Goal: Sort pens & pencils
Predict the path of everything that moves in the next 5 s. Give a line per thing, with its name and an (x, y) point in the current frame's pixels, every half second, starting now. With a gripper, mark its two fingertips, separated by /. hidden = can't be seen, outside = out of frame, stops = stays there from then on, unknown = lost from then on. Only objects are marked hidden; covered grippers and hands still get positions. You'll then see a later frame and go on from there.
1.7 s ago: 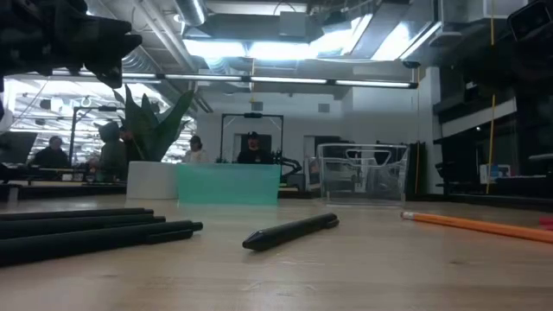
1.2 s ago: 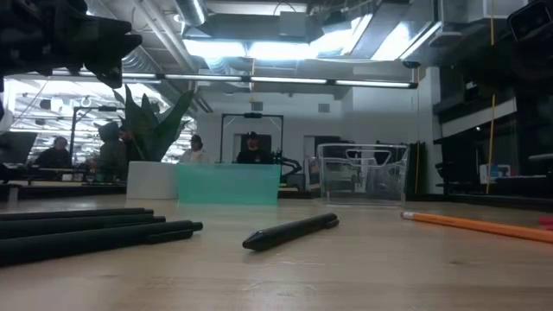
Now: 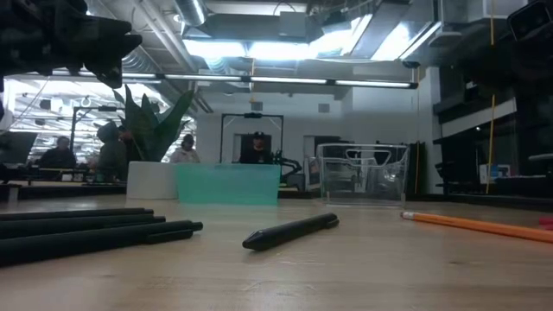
robot's left gripper: (141, 39)/(132, 31) (141, 39)/(132, 31) (141, 39)/(132, 31) (141, 39)/(132, 31) (141, 39)/(132, 31) (141, 39)/(132, 31) (141, 38)/(133, 29) (151, 44)/(148, 36) (159, 36)/(153, 19) (199, 40)/(196, 24) (206, 58)/(203, 44)
robot's right gripper: (475, 66)/(457, 74) (475, 66)/(457, 75) (475, 66)/(457, 74) (475, 66)/(457, 74) (475, 66)/(457, 74) (475, 67)/(457, 74) (475, 61)/(457, 70) (475, 46)/(456, 62) (468, 8)/(450, 31) (447, 26)/(438, 46) (474, 81)/(476, 95)

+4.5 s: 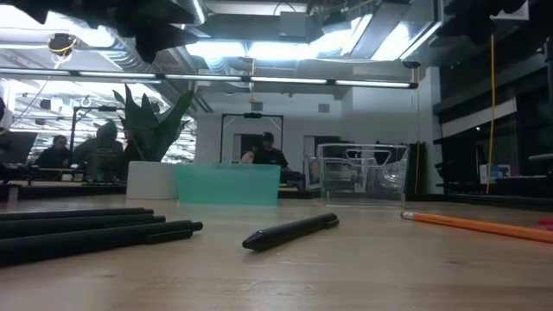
red pen: (547, 221) (547, 221) (547, 221) (547, 221) (547, 221) (547, 221) (546, 221) (545, 216) (536, 190) (508, 164) (436, 129)
robot's left gripper: (199, 40)/(196, 24) (206, 58)/(203, 44) (206, 57)/(204, 44) (206, 57)/(204, 44) (206, 61)/(207, 49) stops
robot's right gripper: (447, 26)/(438, 46) (474, 81)/(476, 95) (524, 97)/(523, 110) outside outside outside outside outside outside (498, 170)/(498, 171) (380, 71)/(380, 71)

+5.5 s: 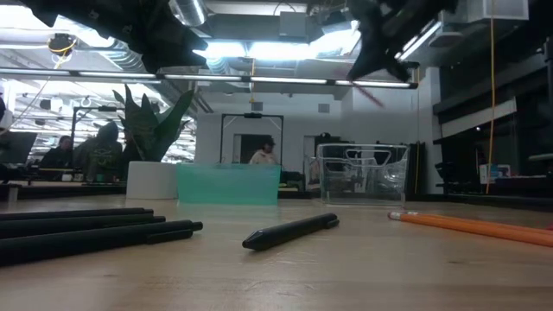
red pen: (365, 93) (353, 132) (348, 160) (351, 174) (352, 200) stops
robot's right gripper: (347, 84)/(347, 84) (339, 135)/(339, 135) (339, 167)/(339, 167) (338, 172)/(339, 172) (338, 172)/(343, 175) (339, 137)/(345, 143) (372, 58)/(375, 66) (412, 39)/(415, 49) (445, 30)/(448, 43) (527, 30)/(525, 47) outside

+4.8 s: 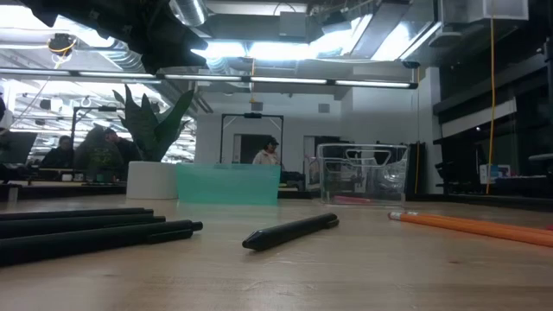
red pen: (550, 228) (550, 228) (550, 228) (550, 228) (550, 228) (550, 228) (550, 228) (549, 228) (541, 201) (505, 82) (444, 56)
robot's left gripper: (206, 62)/(207, 50) (209, 37)/(203, 17) (216, 59)/(210, 43) (223, 80)/(217, 66) (224, 78)/(219, 64) (224, 78)/(219, 64) stops
robot's right gripper: outside outside outside outside outside outside outside outside outside (540, 88)/(540, 88) (436, 60)/(436, 60)

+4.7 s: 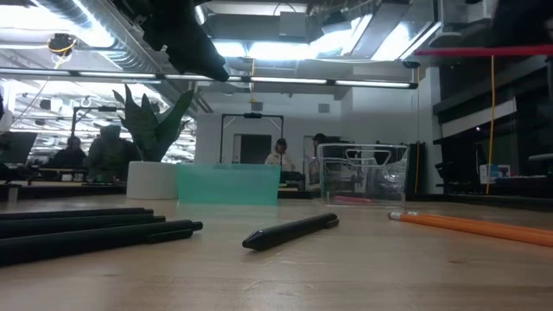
red pen: (490, 51) (414, 59) (380, 82) (359, 117) (360, 158) (364, 180) (368, 198) stops
robot's left gripper: (227, 78)/(222, 67) (227, 76)/(221, 66) (221, 49)/(216, 41) (218, 55)/(212, 48) stops
robot's right gripper: (488, 62)/(488, 62) (407, 64)/(407, 64) (368, 76)/(368, 76) (352, 120)/(352, 120) (352, 164)/(352, 164) (360, 184)/(360, 184) (358, 187)/(364, 190) (343, 135)/(347, 139) (376, 76)/(379, 81) (406, 80)/(409, 86) (428, 109)/(431, 118)

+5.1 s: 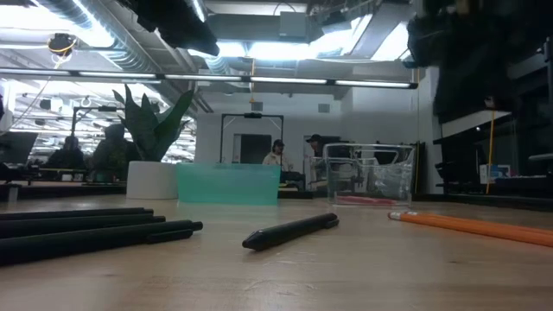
orange pencil: (483, 224) (483, 224) (483, 224) (483, 224) (483, 224) (493, 222) (488, 221) (447, 181) (396, 131) (355, 96) (352, 124)
robot's right gripper: (432, 122)/(436, 131) (442, 194)/(448, 200) (439, 221)/(446, 226) (444, 220)/(451, 223) (452, 244)/(459, 245) (467, 245)/(474, 244) (466, 245)/(467, 245) (429, 199)/(429, 199) (368, 122)/(368, 122) (335, 90)/(336, 90) (338, 119)/(338, 119)

